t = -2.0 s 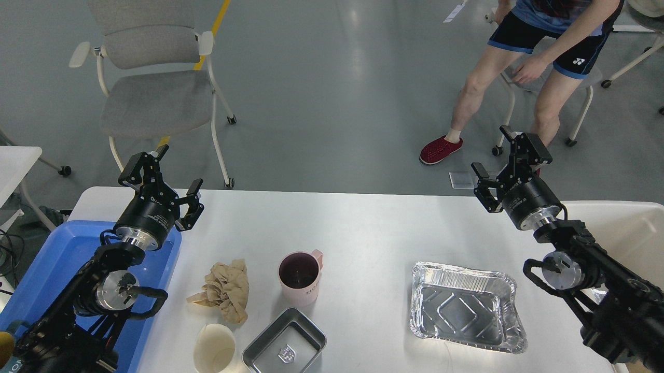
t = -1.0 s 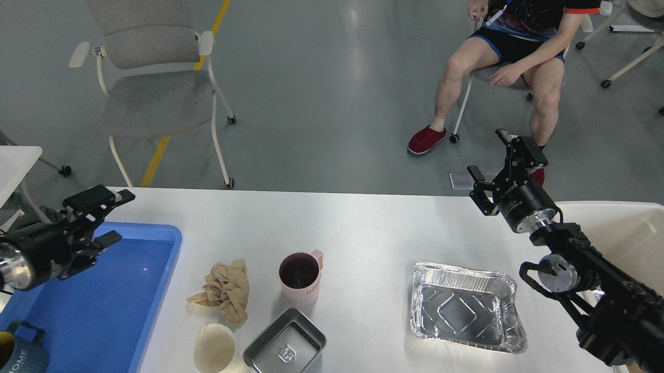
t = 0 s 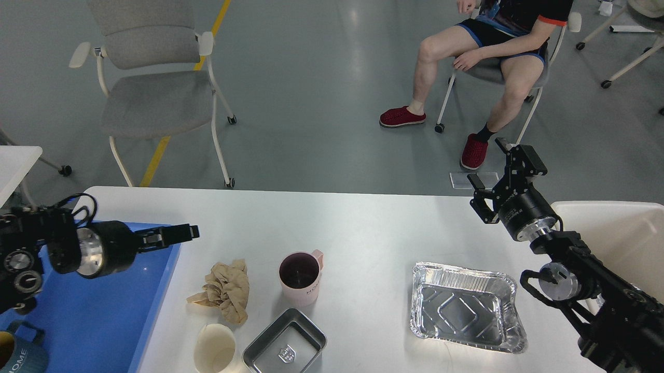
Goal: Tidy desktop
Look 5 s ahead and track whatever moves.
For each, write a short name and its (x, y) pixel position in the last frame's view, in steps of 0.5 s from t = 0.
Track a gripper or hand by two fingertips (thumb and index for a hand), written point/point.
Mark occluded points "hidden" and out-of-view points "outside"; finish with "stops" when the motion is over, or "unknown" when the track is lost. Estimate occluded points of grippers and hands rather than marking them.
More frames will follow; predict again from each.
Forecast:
pink mug: (301, 278) (301, 278) (301, 277) (300, 270) (195, 221) (104, 266) (79, 324) (77, 346) (76, 353) stops
hand on the left: (469, 7)/(464, 11) (460, 8)/(454, 12) (451, 8)/(446, 12) stops
hand on the right: (457, 61)/(454, 68) (447, 60)/(445, 68) (437, 57)/(436, 65) stops
robot's left gripper: (196, 229)/(160, 236) (283, 245)/(250, 246) (291, 263)/(280, 264) (283, 266)/(283, 266) (180, 212)/(180, 212) (73, 251)/(73, 251) (54, 351)/(54, 351) (69, 336)/(27, 353) (60, 308)/(14, 328) (75, 221)/(34, 234) (234, 250)/(203, 247)

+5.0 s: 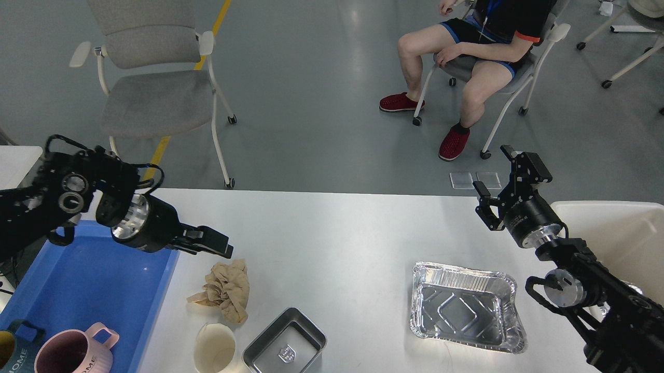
small steel pan: (284, 345) (284, 345) (284, 345) (289, 337) (302, 316) (314, 200) (151, 187) (76, 250) (94, 268) (106, 271) (105, 271)
hand on the left: (450, 9)/(445, 13) (448, 7)/(443, 11) (449, 9)/(444, 13) (447, 9)/(442, 13) (443, 10)/(438, 14) (431, 7)/(425, 12) (450, 10)/(445, 14) (464, 20)/(458, 26) (468, 27)/(462, 34) stops
hand on the right: (437, 57)/(436, 65) (437, 55)/(436, 63) (437, 57)/(436, 65) (437, 59)/(436, 67) (438, 60)/(436, 68) (443, 62)/(441, 69) (435, 63)/(433, 71) (446, 90)/(445, 99) (444, 98)/(441, 106) (443, 105)/(440, 114) (439, 107)/(436, 115)
robot's left gripper: (236, 252)/(205, 249) (291, 307)/(260, 300) (281, 328)/(261, 320) (272, 329)/(271, 329) (287, 298)/(287, 298) (300, 180)/(300, 180) (134, 184)/(134, 184) (50, 259)/(50, 259) (82, 283)/(71, 289) (90, 254)/(57, 279) (165, 108)/(178, 145)

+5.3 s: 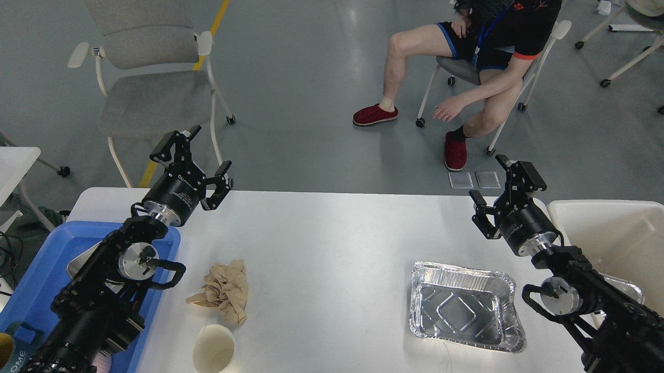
aluminium foil tray: (467, 307) (467, 307) (467, 307) (467, 307) (467, 307) (467, 307) (460, 284) (448, 218) (414, 207) (379, 201) (376, 204)
hand on the left: (465, 29)/(460, 36) (466, 31)/(461, 38) (466, 31)/(461, 38) (468, 30)/(463, 37) (469, 30)/(464, 37) (467, 28)/(460, 34) (453, 22)/(444, 27) (426, 5)/(419, 8) outside outside outside
hand on the right: (437, 108)/(434, 116) (438, 108)/(435, 116) (438, 108)/(435, 116) (438, 108)/(435, 116) (439, 108)/(436, 116) (439, 108)/(436, 116) (437, 108)/(434, 117) (435, 108)/(433, 118) (427, 61)/(428, 69) (417, 12)/(421, 19) (345, 23)/(350, 31)
robot's left gripper: (201, 127)/(228, 160) (201, 158)/(229, 187) (215, 160)/(241, 189) (214, 169)/(241, 198) (211, 179)/(238, 207) (210, 181)/(237, 209) (209, 182)/(235, 210) (205, 184)/(232, 212) (204, 184)/(230, 212) (204, 189)/(227, 219) (187, 216)/(182, 252)
robot's right gripper: (496, 152)/(472, 185) (483, 190)/(477, 228) (583, 251)/(611, 292) (601, 261)/(642, 292) (529, 289)/(563, 314) (486, 305)/(515, 322) (494, 325)/(494, 325) (478, 254)/(478, 254) (434, 207)/(434, 207) (419, 207)/(419, 207) (417, 212)/(417, 212)

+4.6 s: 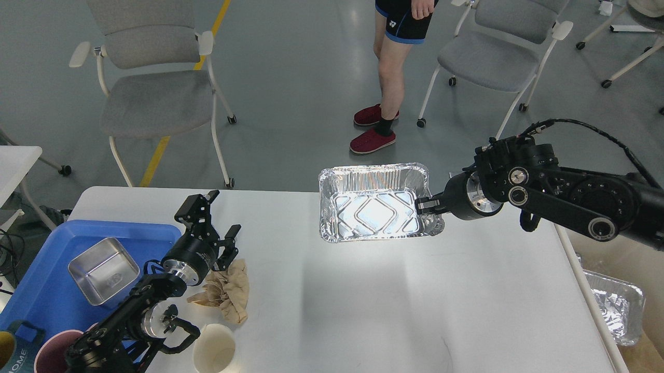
aluminium foil tray: (379, 202) (376, 205) (375, 213) (375, 213) (375, 213) (375, 213) (372, 214) (370, 215) (365, 213) (362, 211) (359, 212)
white paper cup: (217, 351) (217, 351) (217, 351) (217, 351) (217, 351) (208, 356) (163, 285) (110, 191) (178, 131) (296, 145) (368, 190)
hand on the right: (413, 12)/(417, 20) (323, 26)/(329, 35) (287, 10)/(292, 17) outside outside outside outside outside outside outside (265, 4)/(271, 10)
robot's left gripper: (218, 192)/(237, 223) (161, 224)/(149, 259) (74, 260)/(39, 293) (163, 328)/(129, 344) (213, 335)/(183, 343) (202, 351)/(202, 351) (179, 329)/(179, 329) (105, 195)/(105, 195) (140, 125)/(140, 125) (290, 142)/(290, 142) (370, 194)/(357, 197)
robot's right gripper: (418, 208)/(418, 208) (416, 213)/(416, 213) (414, 221)/(414, 221) (414, 221)/(414, 221) (413, 220)/(413, 220) (414, 221)/(414, 221) (413, 221)/(413, 221) (409, 222)/(409, 222) (406, 220)/(406, 220) (402, 219)/(402, 219) (398, 219)/(398, 219)

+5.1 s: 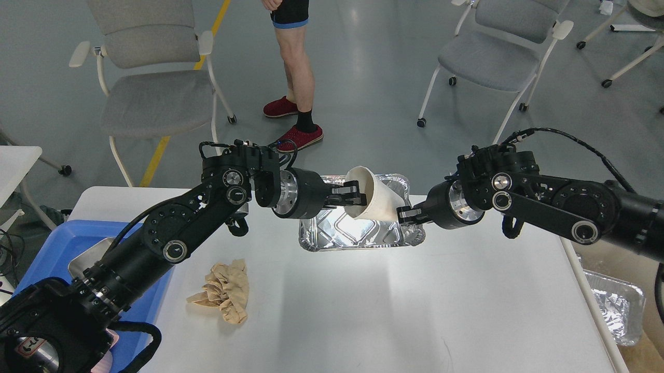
aluminium foil tray: (359, 212) (357, 211) (357, 214) (356, 217) (355, 220) stops
white paper cup: (374, 196) (368, 198) (364, 223) (363, 227) (361, 229) stops
crumpled brown paper: (223, 290) (223, 290) (223, 290) (223, 290) (223, 290) (224, 290) (234, 287) (206, 236) (151, 176) (202, 145) (352, 187)
hand on the right: (265, 4)/(271, 10) (286, 20)/(292, 28) (309, 39)/(314, 48) (308, 29)/(313, 37) (302, 14)/(307, 22) (297, 3)/(302, 8) outside outside outside outside outside
robot's left gripper: (374, 196)/(353, 201) (358, 167)/(323, 178) (251, 156)/(217, 167) (122, 178)/(82, 193) (203, 237)/(167, 250) (238, 276)/(205, 292) (239, 285)/(237, 286) (218, 239)/(218, 239) (138, 168)/(138, 168) (234, 136)/(234, 136) (361, 190)/(355, 192)
robot's right gripper: (399, 219)/(399, 219) (397, 219)/(397, 219) (398, 220)/(398, 220) (393, 224)/(393, 224) (394, 226)/(394, 226) (397, 230)/(397, 230) (403, 230)/(403, 230) (404, 232)/(404, 232) (398, 233)/(398, 233) stops

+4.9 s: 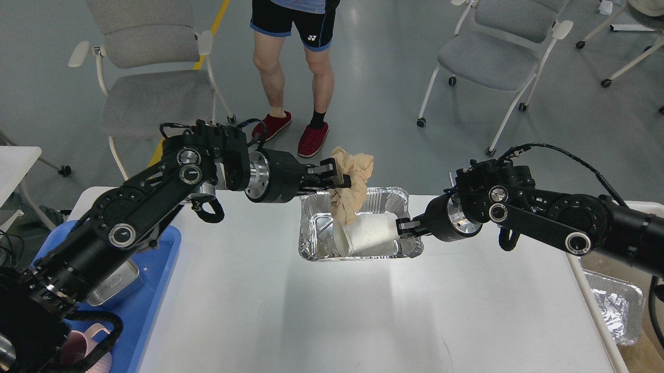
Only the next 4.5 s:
aluminium foil tray: (358, 224) (358, 224) (358, 224) (372, 212) (395, 192) (474, 181) (620, 205) (658, 247) (609, 304) (610, 306)
white paper cup: (365, 233) (364, 233) (361, 233) (372, 221) (392, 202) (469, 189) (615, 210) (656, 251) hidden hidden
crumpled brown paper: (351, 184) (366, 208) (356, 203) (367, 189) (389, 169) (474, 160) (628, 190) hidden (607, 312) (609, 312)
robot's left gripper: (351, 182)/(348, 183) (371, 196)/(338, 211) (368, 183)/(336, 203) (258, 74)/(268, 120) (165, 130)/(201, 159) (168, 146)/(203, 173) (167, 153)/(201, 180) (167, 156)/(201, 183) (167, 156)/(201, 183) (176, 157)/(209, 185)
robot's right gripper: (398, 232)/(398, 232) (397, 232)/(397, 232) (398, 231)/(398, 231) (397, 231)/(397, 231) (399, 227)/(399, 227) (511, 197)/(511, 197) outside outside (643, 204)/(645, 247) (583, 84)/(549, 119)

